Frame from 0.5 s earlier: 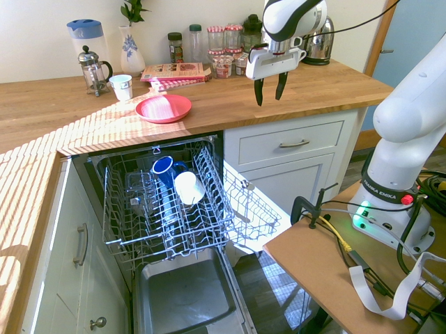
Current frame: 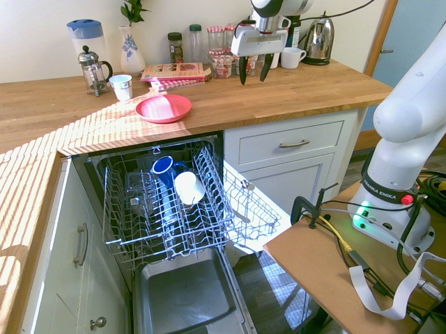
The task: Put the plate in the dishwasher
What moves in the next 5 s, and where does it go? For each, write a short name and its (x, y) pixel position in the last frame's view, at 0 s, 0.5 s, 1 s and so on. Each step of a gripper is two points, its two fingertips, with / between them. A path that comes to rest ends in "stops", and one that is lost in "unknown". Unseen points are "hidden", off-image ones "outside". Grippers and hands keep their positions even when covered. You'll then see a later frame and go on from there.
pink plate: (163, 109) (163, 109) (163, 109) (163, 109) (162, 109) (157, 111) (149, 111) (140, 110) (133, 119) (139, 174) (154, 201)
robot gripper: (243, 85)/(262, 81) (211, 90)/(230, 87) (179, 95)/(197, 93) (170, 104)/(189, 102) (167, 106)/(184, 102) (171, 107)/(179, 104) (162, 99)/(167, 96) (151, 91)/(155, 88) (142, 92)/(144, 90) (134, 153)/(136, 151) (139, 194)/(140, 192)

